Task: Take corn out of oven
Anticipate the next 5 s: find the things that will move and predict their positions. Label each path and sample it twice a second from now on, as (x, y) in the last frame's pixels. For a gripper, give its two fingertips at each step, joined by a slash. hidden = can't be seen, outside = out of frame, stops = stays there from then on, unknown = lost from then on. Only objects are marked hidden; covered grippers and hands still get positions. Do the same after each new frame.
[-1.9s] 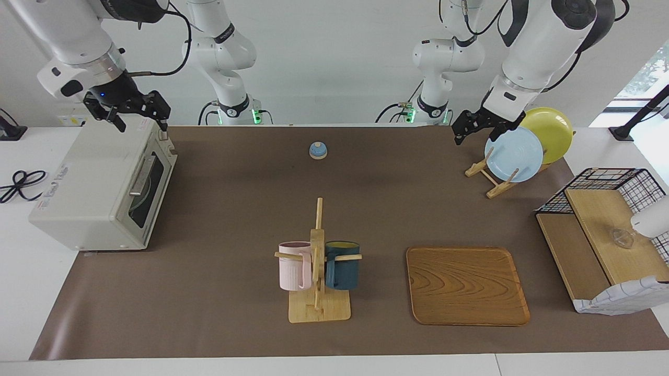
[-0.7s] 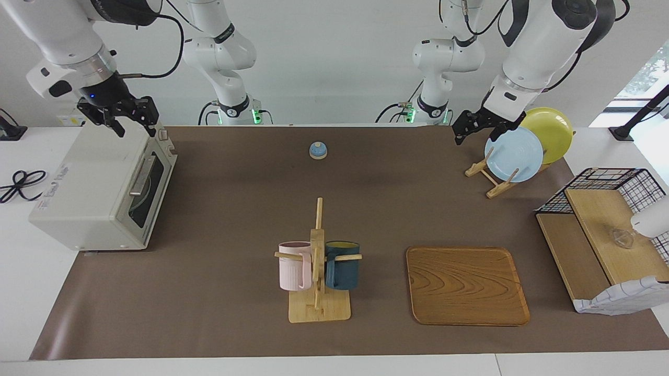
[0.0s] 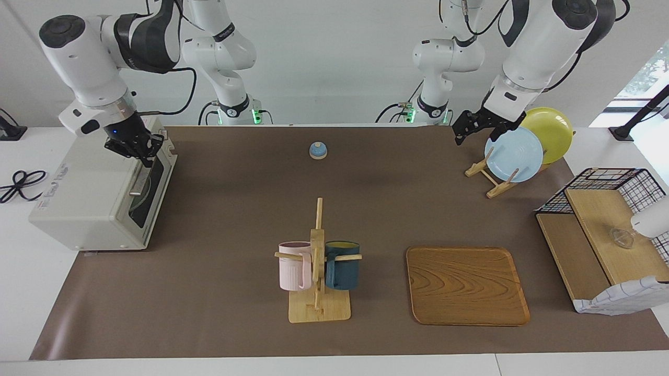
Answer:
oven door: (148, 193) (148, 193) (148, 193) (148, 193) (148, 193) (150, 193) (155, 192) (169, 196) (177, 200) (181, 203) (182, 203)
pale green plate: hidden hidden hidden hidden hidden hidden (128, 191) (136, 191) (142, 192) stops
yellow corn cob: hidden hidden hidden hidden hidden hidden (126, 189) (133, 189) (140, 190) stops
robot's right gripper: (148, 164)/(149, 164) (144, 163)/(144, 163) (143, 167)/(143, 167) (142, 172)/(142, 172) (141, 173)/(141, 174) (145, 174)/(146, 174) (172, 181)/(173, 181) (189, 192)/(190, 192) (205, 207)/(205, 207) (208, 210)/(208, 210) (209, 211)/(209, 211)

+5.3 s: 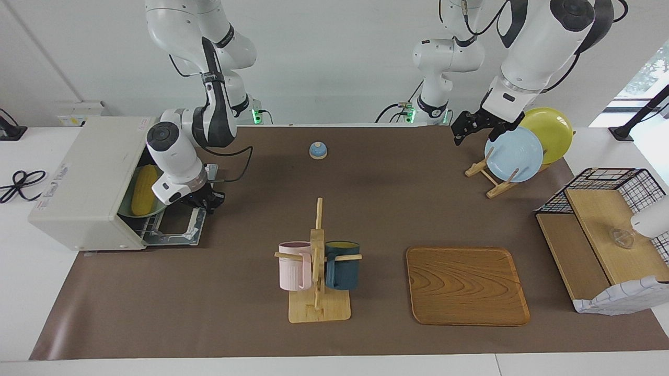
pale green plate: (147, 192) (148, 192) (148, 192) (148, 192) (148, 192) (148, 192) (148, 192) (148, 192) (148, 192) (148, 192) (163, 190)
yellow corn cob: (145, 190) (146, 191) (147, 191) (147, 191) (147, 191) (147, 191) (147, 191) (147, 191) (147, 191) (147, 191) (160, 188)
robot's right gripper: (209, 212)/(210, 212) (211, 213)/(211, 213) (211, 215)/(212, 215) (228, 214)/(228, 214) (214, 202)/(220, 202) (179, 186)/(189, 188) (172, 190)/(184, 191) (174, 192)/(186, 193) (174, 191)/(185, 192) (173, 191)/(181, 191) (178, 189)/(179, 189)

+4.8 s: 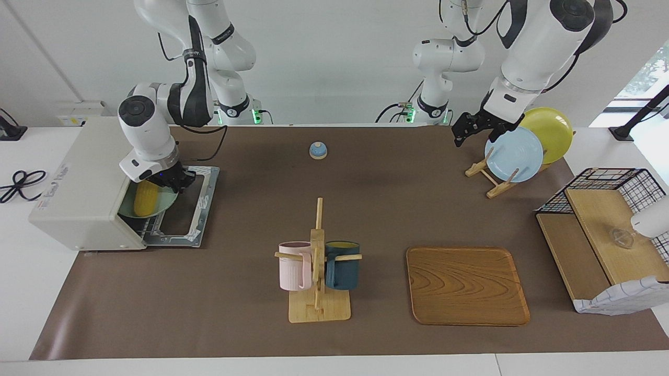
pale green plate: (148, 192) (183, 187) (237, 182) (302, 186) (314, 189) (323, 191) stops
yellow corn cob: (147, 191) (177, 184) (229, 179) (294, 184) (306, 186) (315, 188) stops
robot's left gripper: (461, 143)/(492, 138) (461, 143)/(492, 138) (461, 144)/(492, 139) (460, 145)/(491, 141) (468, 149)/(498, 144) (468, 150)/(499, 144) (466, 150)/(497, 145) (419, 156)/(451, 155) (355, 175)/(386, 179) (320, 187)/(349, 192) (310, 192)/(337, 198)
robot's right gripper: (176, 190)/(177, 190) (203, 184)/(203, 184) (263, 176)/(264, 176) (330, 188)/(331, 189) (349, 192)/(350, 192) (348, 193)/(355, 194) (315, 190)/(324, 190) (253, 188)/(253, 188) (219, 202)/(220, 202) (216, 208)/(217, 208) (211, 210)/(211, 210)

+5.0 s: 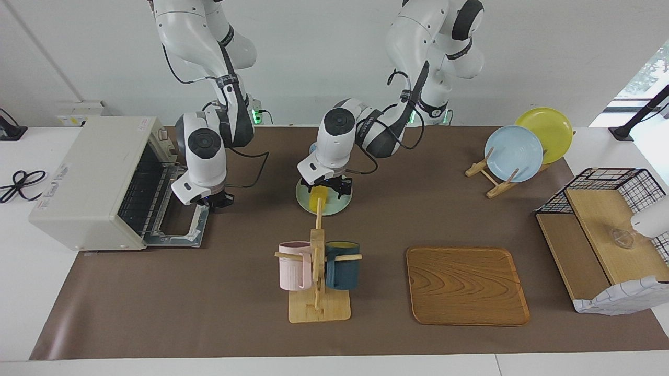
oven door: (184, 206) (184, 206) (184, 206) (172, 197) (154, 194) (149, 193) stops
yellow corn cob: (319, 189) (321, 189) (325, 188) (347, 192) (402, 219) (443, 249) (454, 271) (455, 279) (455, 281) (455, 284) (450, 286)
robot's left gripper: (310, 192)/(337, 198) (310, 194)/(336, 199) (316, 196)/(332, 199) (330, 197)/(345, 198) (400, 227)/(416, 224) (439, 263)/(455, 259) (454, 281)/(470, 278) (452, 292)/(467, 289) (453, 292)/(468, 289) (452, 296)/(468, 293) (454, 281)/(483, 276)
robot's right gripper: (211, 210)/(211, 210) (210, 210)/(211, 210) (210, 211)/(211, 211) (197, 196)/(198, 196) (154, 178)/(155, 178) (142, 172)/(142, 172) (150, 157)/(151, 157) (150, 148)/(170, 147) (147, 145)/(182, 143) (144, 146)/(181, 145) (137, 146)/(174, 146)

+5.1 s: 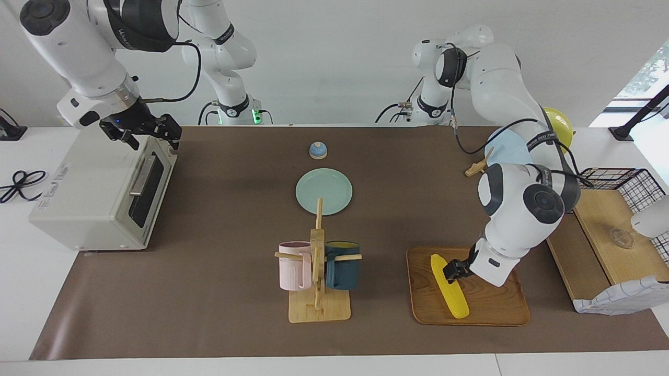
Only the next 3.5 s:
robot's left gripper: (455, 277)/(486, 272) (468, 228)/(501, 223) (472, 166)/(505, 161) (470, 134)/(502, 129) (460, 131)/(493, 126) stops

